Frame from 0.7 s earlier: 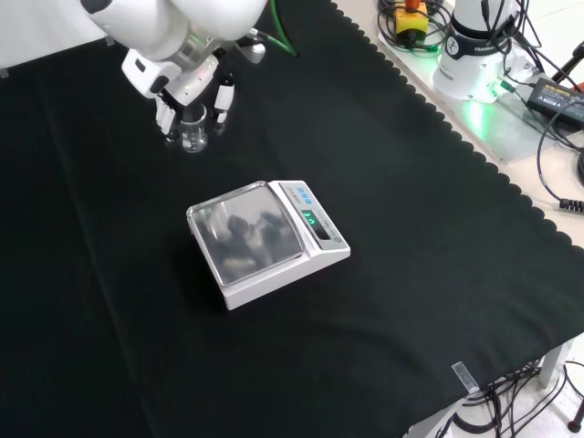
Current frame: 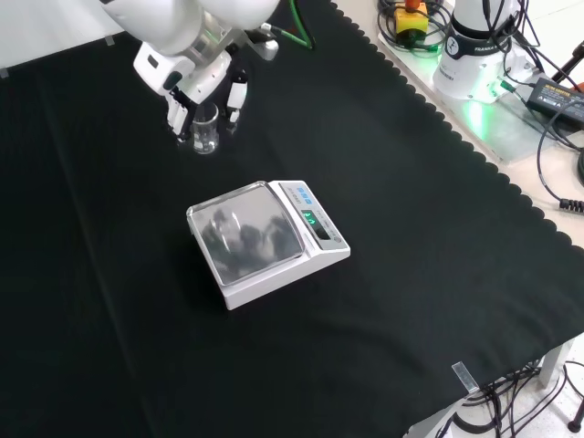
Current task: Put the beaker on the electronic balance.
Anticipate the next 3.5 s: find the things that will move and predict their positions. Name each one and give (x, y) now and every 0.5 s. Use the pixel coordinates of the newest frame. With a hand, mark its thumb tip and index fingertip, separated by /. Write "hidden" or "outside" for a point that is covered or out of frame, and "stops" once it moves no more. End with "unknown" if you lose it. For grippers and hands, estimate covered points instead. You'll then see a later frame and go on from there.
clear glass beaker: (205, 129) (215, 153) (224, 178) (239, 196) (252, 205) (258, 212) (255, 218) (252, 220)
white robot hand: (231, 130)/(184, 141) (239, 155)/(195, 169) (247, 179)/(206, 196) (259, 195)/(221, 215) (271, 203)/(235, 223) (277, 210)/(242, 232) (282, 213)/(236, 239) (289, 213)/(230, 241)

